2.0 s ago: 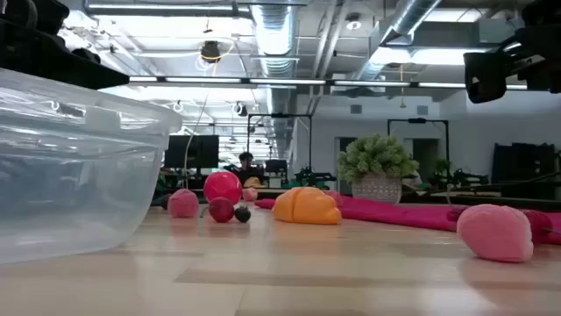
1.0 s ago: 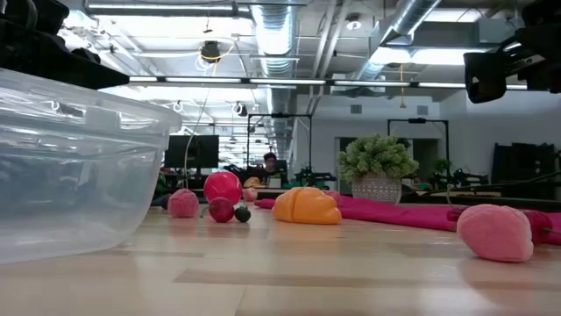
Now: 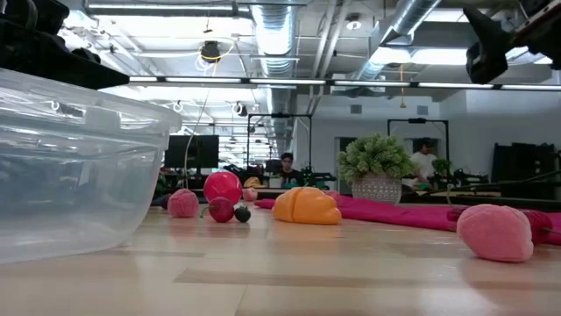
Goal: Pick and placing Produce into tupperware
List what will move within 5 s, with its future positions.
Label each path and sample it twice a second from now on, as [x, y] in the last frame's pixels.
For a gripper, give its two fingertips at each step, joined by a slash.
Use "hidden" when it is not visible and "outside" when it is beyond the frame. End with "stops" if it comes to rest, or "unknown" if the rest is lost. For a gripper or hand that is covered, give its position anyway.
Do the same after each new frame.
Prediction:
robot's left gripper: [127, 81]/[116, 78] [127, 81]/[117, 78] [127, 81]/[117, 79] [129, 78]/[120, 67] [134, 50]/[127, 34] [131, 22]/[122, 5] [132, 29]/[123, 12] stops
robot's right gripper: outside/[464, 8] outside/[450, 31] [444, 53]/[429, 82] [467, 101]/[455, 132] [441, 144]/[439, 174] [435, 171]/[440, 198] [444, 168]/[447, 193] [448, 174]/[449, 188] [449, 177]/[449, 187] [447, 181]/[447, 182] [440, 180]/[440, 180]

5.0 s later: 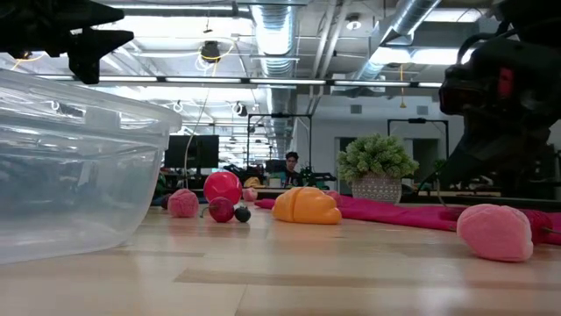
dark red toy beet with stem: [455, 216] [348, 163] [241, 111] [137, 111] [87, 215] [93, 212] stops
robot's left gripper: [132, 32]/[124, 15] [133, 34]/[126, 17] [133, 34]/[126, 18] [133, 35]/[126, 18] [133, 34]/[126, 18] [134, 36]/[127, 20] [134, 36]/[128, 20] [135, 39]/[130, 23] stops
robot's right gripper: [440, 180]/[440, 180] [394, 107]/[394, 107] [290, 41]/[290, 41] [131, 7]/[131, 8] [90, 16]/[103, 46] [236, 9]/[237, 51] [400, 52]/[386, 93] [533, 135]/[530, 151] outside outside outside

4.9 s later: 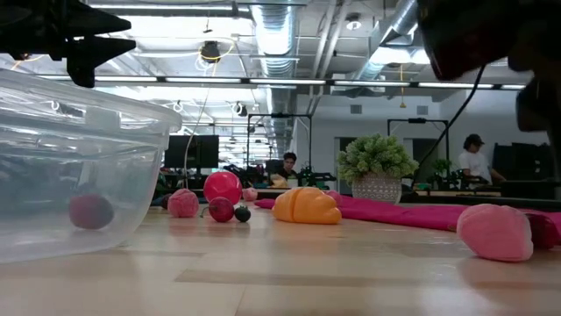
red toy radish: [536, 231] [536, 231] [537, 231] [537, 231] [536, 231] [535, 231] [522, 231] [522, 231] [523, 231] [524, 231] hidden
robot's right gripper: outside outside outside outside outside outside outside outside outside outside [557, 236]/[556, 236]

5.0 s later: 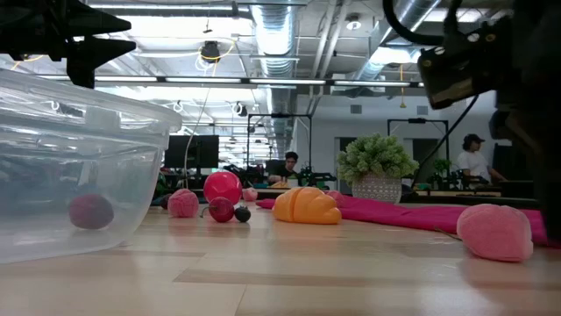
red toy radish: hidden hidden hidden hidden [46, 12] [60, 111] [75, 211] stops
pink plush peach: [495, 233] [495, 233] [495, 233] [495, 233] [495, 233] [495, 233] [495, 233] [495, 233] [501, 232] [523, 228] [519, 227]
robot's right gripper: [557, 236]/[556, 236] [439, 141]/[439, 141] [272, 38]/[272, 38] outside [96, 54]/[96, 54] [85, 70]/[98, 86] outside/[217, 15] [415, 81]/[403, 106] [484, 208]/[451, 200] [505, 227]/[468, 211] [537, 222]/[494, 202]

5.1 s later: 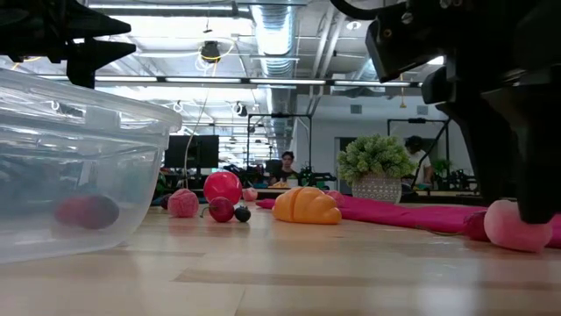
pink plush peach: [518, 226] [519, 226] [523, 226] [524, 227] [514, 228] [396, 175] [303, 131] hidden hidden hidden [44, 34]
robot's right gripper: [536, 222]/[493, 202] [535, 227]/[488, 207] outside/[519, 234] outside/[518, 239] [540, 259]/[509, 244] [412, 196]/[397, 195] [288, 123]/[287, 130] [179, 3]/[184, 29] outside outside [33, 21]/[56, 48]

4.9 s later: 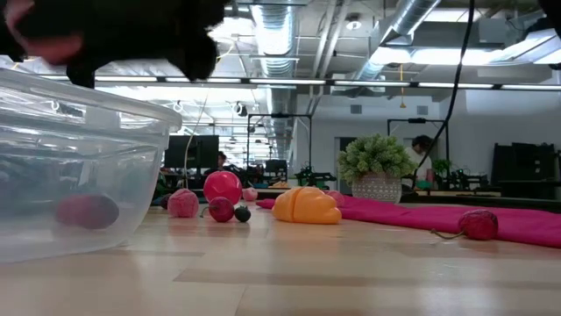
pink plush peach: [44, 30] [43, 49] hidden hidden hidden hidden hidden hidden hidden hidden hidden
robot's left gripper: [135, 45]/[131, 28] [135, 45]/[131, 28] [135, 45]/[131, 28] [135, 45]/[130, 28] [135, 45]/[130, 28] [135, 45]/[130, 28] [142, 53]/[138, 36] [180, 57]/[180, 42] [278, 81]/[287, 70] [319, 76]/[333, 64] [323, 82]/[336, 71]
robot's right gripper: [44, 32]/[65, 58] [44, 61]/[65, 85] [14, 27]/[62, 79] outside outside outside outside outside/[491, 13] outside/[498, 16] [542, 37]/[504, 69] [487, 33]/[452, 56]

